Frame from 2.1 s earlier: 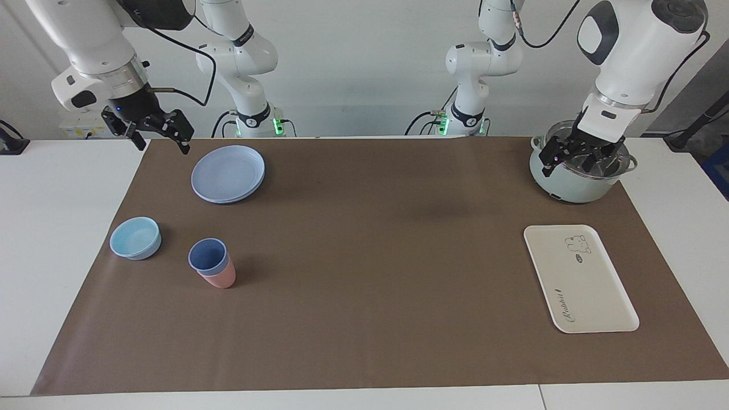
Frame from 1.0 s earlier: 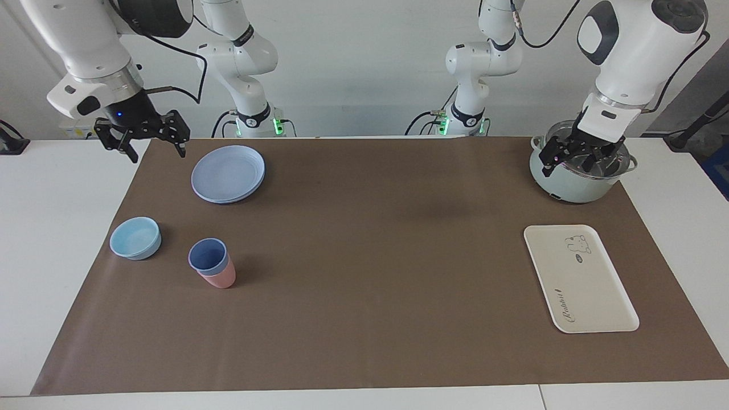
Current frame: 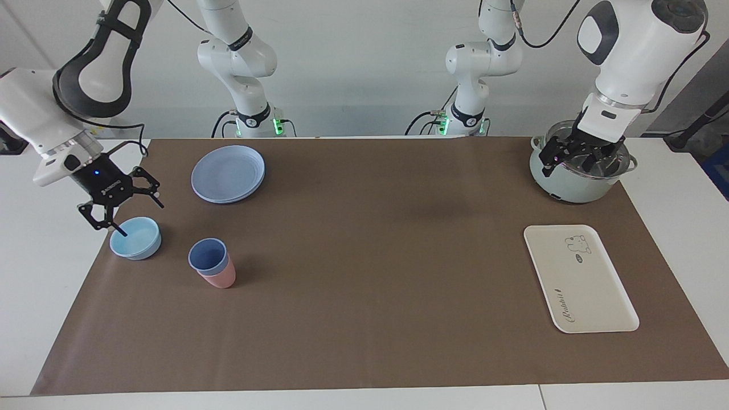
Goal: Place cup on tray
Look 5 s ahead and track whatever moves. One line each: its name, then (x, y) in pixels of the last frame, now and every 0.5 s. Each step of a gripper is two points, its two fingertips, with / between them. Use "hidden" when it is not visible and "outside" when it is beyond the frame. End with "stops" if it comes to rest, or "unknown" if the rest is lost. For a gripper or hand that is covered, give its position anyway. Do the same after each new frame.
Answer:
blue cup: (212, 262) (212, 262) (212, 262) (212, 262) (212, 262) (212, 263) (212, 263) (217, 260) (227, 251) (236, 242) (271, 230)
pink cup: (215, 269) (215, 269) (215, 269) (215, 269) (215, 269) (215, 270) (215, 270) (222, 266) (230, 254) (236, 243) (267, 229)
robot's right gripper: (127, 234)/(161, 208) (155, 262)/(184, 235) (182, 273)/(208, 247) (200, 278)/(226, 252) (203, 281)/(230, 255) (206, 284)/(234, 259) (210, 285)/(233, 263) (210, 286)/(237, 265) (219, 273)/(249, 253) (219, 262)/(252, 245) (252, 244)/(285, 231)

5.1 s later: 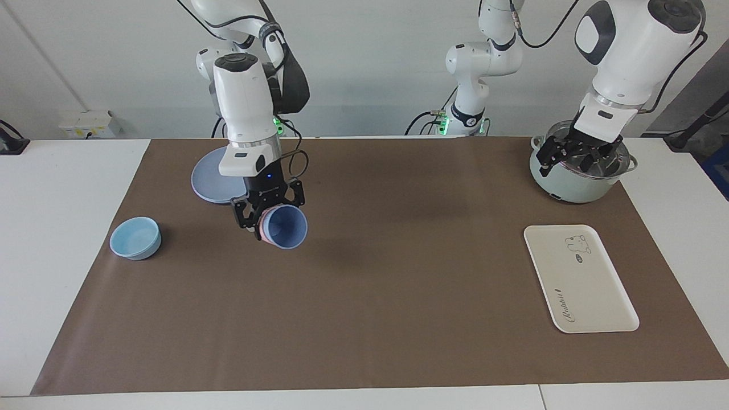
blue cup: (284, 227) (320, 206) (340, 208) (346, 208) (356, 211) (365, 212) (369, 212) (375, 215) (430, 230) (547, 251) (646, 256)
pink cup: (278, 226) (314, 204) (328, 206) (333, 207) (342, 210) (351, 213) (353, 214) (354, 215) (355, 215) (339, 220) (288, 237)
robot's left gripper: (546, 173)/(583, 169) (524, 174)/(561, 173) (484, 194)/(506, 191) (426, 233)/(442, 225) (380, 232)/(399, 226) (383, 224)/(403, 218) (377, 215)/(385, 213) (383, 215)/(385, 214) (425, 226)/(427, 225) (571, 253)/(572, 252) (668, 253)/(669, 252)
robot's right gripper: (261, 238)/(293, 225) (294, 213)/(324, 202) (314, 215)/(340, 205) (319, 219)/(343, 209) (334, 222)/(359, 211) (342, 225)/(366, 213) (344, 227)/(368, 214) (344, 227)/(368, 214) (344, 229)/(368, 216) (333, 233)/(360, 220) (272, 253)/(306, 236)

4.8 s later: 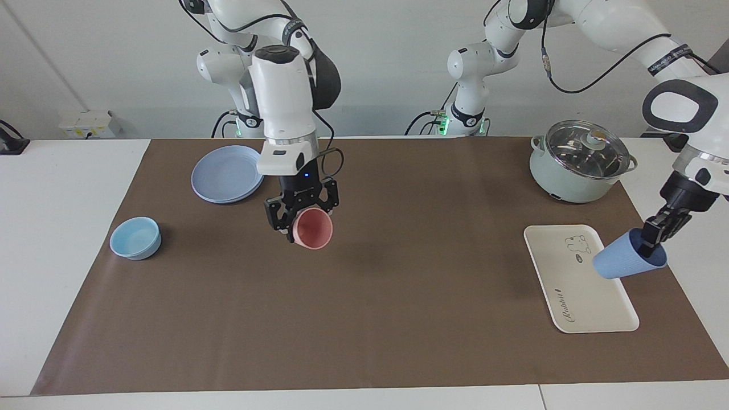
blue cup: (629, 255) (642, 262) (620, 274) (609, 280) stops
pink cup: (311, 228) (257, 248) (211, 266) (211, 284) (205, 288) (210, 289) stops
robot's left gripper: (644, 253)/(646, 253) (659, 259)/(661, 258) (635, 272)/(637, 272) (622, 278)/(635, 274) (626, 252)/(657, 246) (575, 224)/(611, 219) (556, 173)/(595, 170) (549, 163)/(585, 161) (548, 165)/(584, 162) (552, 166)/(589, 163) (557, 171)/(595, 168)
robot's right gripper: (293, 241)/(325, 228) (235, 268)/(268, 247) (202, 286)/(233, 263) (203, 302)/(232, 281) (199, 305)/(226, 284) (205, 307)/(231, 286) (206, 306)/(233, 285) (198, 306)/(231, 281) (198, 293)/(237, 273) (202, 290)/(241, 269) (195, 282)/(234, 259)

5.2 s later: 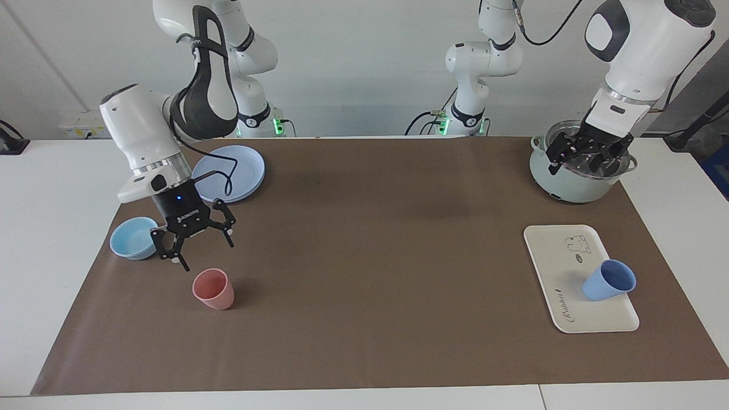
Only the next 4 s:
robot's right gripper: (189, 269)/(229, 248) (159, 209)/(201, 202) (151, 169)/(191, 172) (143, 163)/(182, 167) (141, 152)/(181, 156) (144, 147)/(185, 150) stops

